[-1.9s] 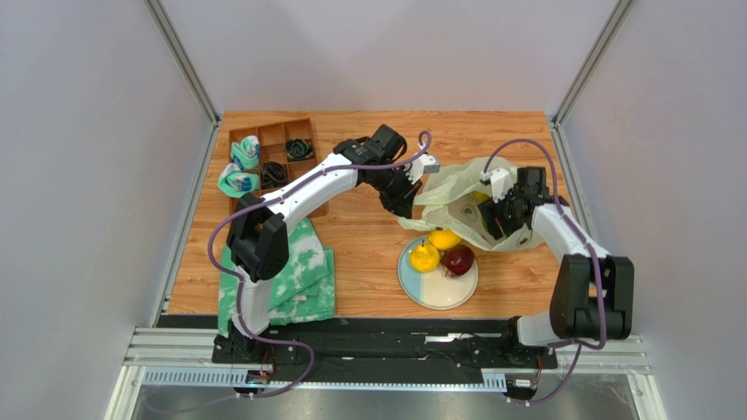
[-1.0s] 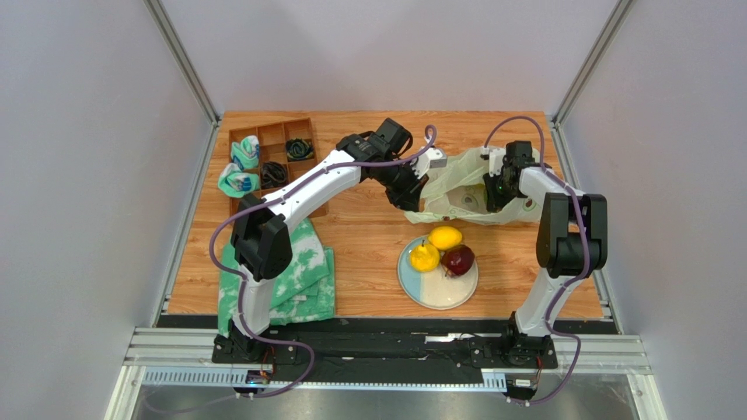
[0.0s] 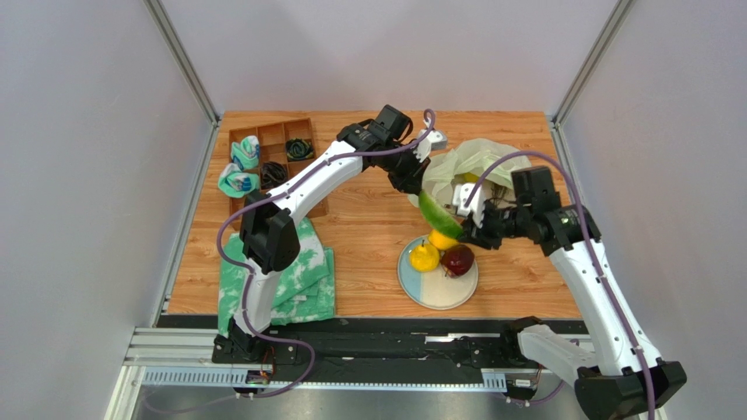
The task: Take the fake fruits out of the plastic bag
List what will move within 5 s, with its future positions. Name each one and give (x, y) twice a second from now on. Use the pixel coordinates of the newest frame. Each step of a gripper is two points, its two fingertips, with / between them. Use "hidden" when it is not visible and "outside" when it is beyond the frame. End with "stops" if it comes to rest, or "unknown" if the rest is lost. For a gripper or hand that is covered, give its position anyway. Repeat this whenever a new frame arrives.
pale green plastic bag: (476, 181) (479, 183) (479, 183) (479, 183) (479, 183) (479, 183) (479, 183) (479, 183) (479, 181) (487, 154) (490, 199)
watermelon slice: (440, 217) (405, 266) (420, 274) (420, 277) (423, 280) stops
yellow-green starfruit: (472, 177) (472, 178) (472, 178) (472, 178) (472, 178) (472, 178) hidden (472, 178) (472, 176) hidden (476, 211)
brown longan bunch: (497, 190) (497, 190) (497, 190) (497, 190) (497, 190) (497, 190) hidden (497, 190) (498, 189) (503, 166) (498, 199)
robot's left gripper: (420, 194)/(420, 194) (408, 190)/(418, 199) (356, 178)/(373, 197) (323, 183)/(341, 204) (324, 194)/(341, 215) (329, 195)/(346, 218) (362, 149)/(378, 177) (410, 163)/(428, 180) (421, 178)/(421, 178) (441, 113)/(441, 113) (437, 191)/(437, 191)
robot's right gripper: (459, 237)/(460, 230) (433, 278)/(432, 271) (434, 284)/(435, 277) (431, 288)/(432, 281) (432, 303)/(437, 281) (417, 282)/(424, 250) (466, 201)/(495, 182) (495, 188)/(524, 172) (509, 180)/(509, 180) (564, 85)/(564, 85) (556, 239)/(578, 232)

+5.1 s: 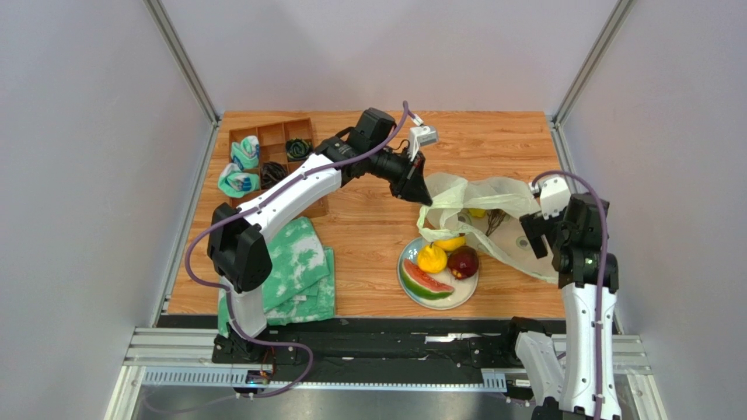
pale green plastic bag: (490, 222) (496, 221) (492, 220) (481, 214) (480, 201) (479, 192) (474, 186) (493, 194) (499, 219) (497, 207) (504, 185)
yellow-green starfruit: (476, 211) (476, 209) (476, 210) (476, 206) (469, 198) (464, 193) (464, 187) (468, 189) hidden hidden hidden
brown longan bunch: (495, 216) (495, 215) (494, 214) (491, 212) (486, 203) (483, 193) (481, 179) (489, 194) hidden hidden (522, 190)
robot's left gripper: (431, 202)/(431, 202) (432, 188)/(432, 188) (423, 195)/(423, 195) (419, 202)/(419, 202) (424, 199)/(424, 199) (432, 179)/(432, 179) (434, 182)/(434, 182) (436, 196)/(436, 196) (440, 205)/(440, 205) (441, 203)/(441, 203) (453, 112)/(453, 112)
robot's right gripper: (544, 238)/(584, 225) (496, 210)/(513, 195) (476, 218)/(481, 215) (466, 217)/(494, 213) (466, 197)/(494, 192) (468, 207)/(476, 202) (488, 155)/(501, 152) (572, 210)/(588, 213) (500, 234)/(515, 229) (509, 235)/(520, 230) (570, 129)/(585, 127)

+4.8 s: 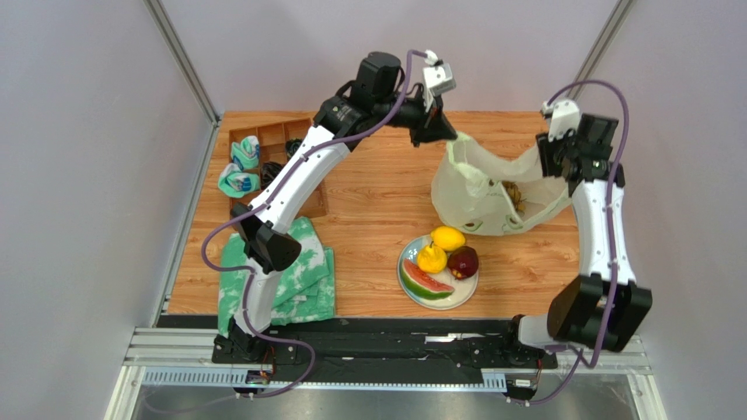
pale green plastic bag: (497, 190) (519, 174) (508, 225) (509, 224) (504, 222) (500, 199) (497, 188) (499, 195) stops
yellow-green starfruit: hidden hidden (504, 223) (500, 219) (498, 214) (501, 209) (497, 192) (501, 206) (478, 267) (463, 283) (459, 278)
brown longan bunch: (512, 196) (544, 176) hidden hidden (522, 224) (526, 210) (517, 200) (496, 216) (505, 217) stops
robot's left gripper: (456, 136)/(456, 136) (452, 129)/(452, 129) (457, 209)/(457, 209) (471, 187)/(471, 187) (471, 186)/(471, 186) (471, 186)/(471, 186) (469, 190)/(469, 190) (463, 183)/(463, 183) (458, 183)/(458, 183) (450, 187)/(450, 187) (448, 189)/(448, 189)
robot's right gripper: (544, 163)/(558, 159) (607, 148)/(627, 148) (512, 237)/(541, 228) (500, 240)/(519, 227) (502, 226)/(514, 221) (491, 205)/(517, 199) (493, 194)/(505, 190) (503, 218)/(516, 207) (485, 285)/(490, 269) (476, 301)/(475, 281) (469, 298)/(468, 265)

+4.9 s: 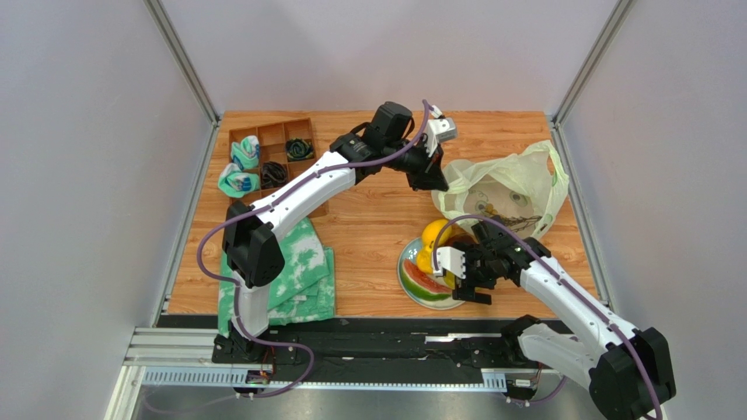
pale green plastic bag: (502, 192) (502, 192) (494, 200) (488, 201) (500, 176) (508, 198) (494, 190) (491, 190) (496, 216) stops
robot's left gripper: (448, 189)/(448, 189) (448, 189)/(448, 189) (444, 196)/(444, 196) (450, 193)/(450, 193) (479, 143)/(479, 143) (455, 222)/(455, 222) (443, 211)/(443, 211) (440, 201)/(440, 201) (432, 205)/(432, 205) (427, 209)/(427, 209) (432, 204)/(432, 204)
robot's right gripper: (468, 298)/(468, 265) (485, 271)/(494, 237) (484, 198)/(497, 189) (463, 190)/(484, 187) (535, 150)/(562, 155) (507, 217)/(531, 218) (490, 195)/(513, 193) (500, 218)/(517, 214) (517, 259)/(545, 249) (500, 244)/(517, 230) (486, 222)/(491, 212)

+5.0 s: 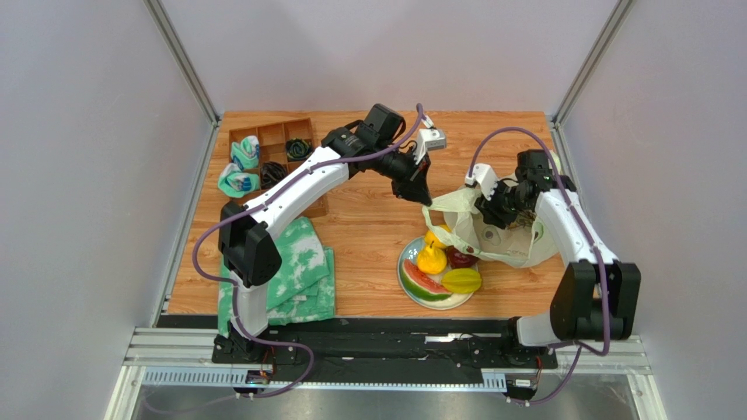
pale green plastic bag: (496, 219) (491, 202) (484, 192) (488, 188) (492, 185) (497, 167) (486, 182) (476, 189) (476, 188) (474, 180) (465, 169)
brown longan bunch: (521, 215) (511, 201) hidden (498, 182) (496, 184) hidden (490, 192) (488, 191) (488, 190) (475, 176) (468, 173)
robot's left gripper: (432, 204)/(432, 204) (432, 202)/(432, 202) (432, 202)/(432, 202) (431, 199)/(431, 199) (438, 185)/(438, 185) (449, 107)/(449, 107) (435, 196)/(435, 196) (425, 216)/(425, 216) (425, 216)/(425, 216) (426, 218)/(426, 218) (428, 226)/(428, 226)
robot's right gripper: (485, 221)/(490, 211) (480, 205)/(485, 191) (497, 198)/(505, 186) (498, 189)/(498, 189) (494, 207)/(495, 207) (551, 135)/(551, 135) (551, 251)/(551, 251) (484, 214)/(503, 190) (474, 202)/(481, 195) (459, 182)/(484, 174) (458, 165)/(459, 165)

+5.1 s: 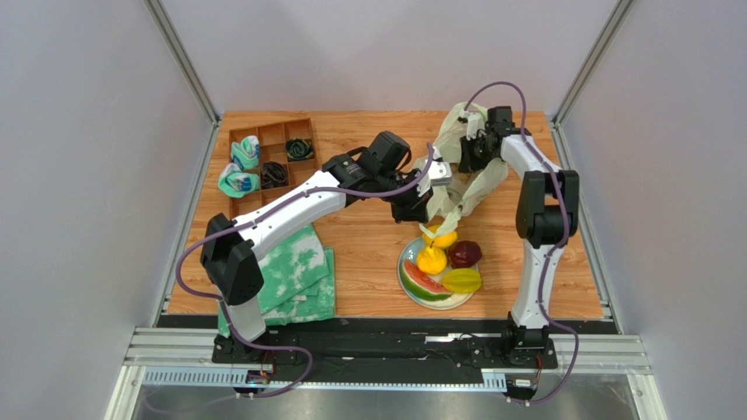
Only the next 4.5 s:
pale green plastic bag: (463, 167) (473, 160) (461, 162) (473, 133) (459, 168) (468, 165) (465, 165) (464, 166) stops
brown longan bunch: (467, 173) (462, 175) hidden (463, 133) (454, 166) (458, 159) (459, 157) (461, 160) (464, 159) (457, 157)
robot's left gripper: (428, 222)/(428, 222) (427, 204)/(427, 204) (426, 165)/(426, 165) (417, 172)/(417, 172) (401, 151)/(401, 151) (403, 145)/(419, 168) (435, 132)/(446, 157) (441, 151)/(454, 169) (458, 165)/(458, 165) (448, 165)/(448, 165)
robot's right gripper: (462, 170)/(462, 169) (467, 166)/(467, 166) (456, 154)/(456, 154) (467, 117)/(467, 117) (463, 193)/(463, 193) (470, 165)/(470, 165) (470, 165)/(470, 165) (469, 169)/(470, 169) (469, 169)/(470, 169) (467, 176)/(474, 172)

